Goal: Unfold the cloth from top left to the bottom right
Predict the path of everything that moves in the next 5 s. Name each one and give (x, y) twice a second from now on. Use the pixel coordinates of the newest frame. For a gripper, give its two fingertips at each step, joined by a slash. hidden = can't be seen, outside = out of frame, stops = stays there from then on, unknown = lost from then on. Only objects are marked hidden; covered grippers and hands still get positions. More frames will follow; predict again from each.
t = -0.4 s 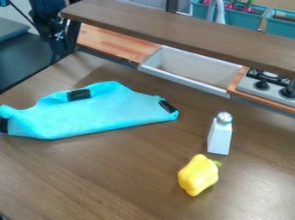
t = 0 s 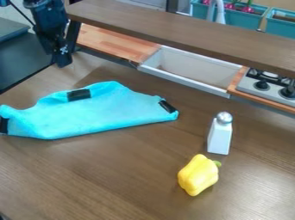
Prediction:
black robot gripper: (62, 67)/(67, 64) (76, 79)/(79, 75) (89, 90)/(90, 85) (102, 102)/(101, 96) (96, 101)/(93, 95) (85, 97)/(82, 91) (82, 91)/(78, 88) (78, 86)/(74, 85) (77, 85)/(75, 84) (75, 102)/(74, 96) (75, 101)/(72, 99)

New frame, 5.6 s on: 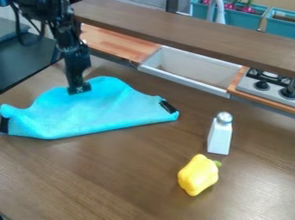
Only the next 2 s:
turquoise cloth with black tape: (88, 110) (91, 112) (89, 117) (90, 122) (90, 126)
black robot gripper: (75, 94)/(72, 92) (71, 111)/(68, 109) (59, 139)/(55, 136) (38, 151)/(34, 148) (27, 164)/(22, 161)

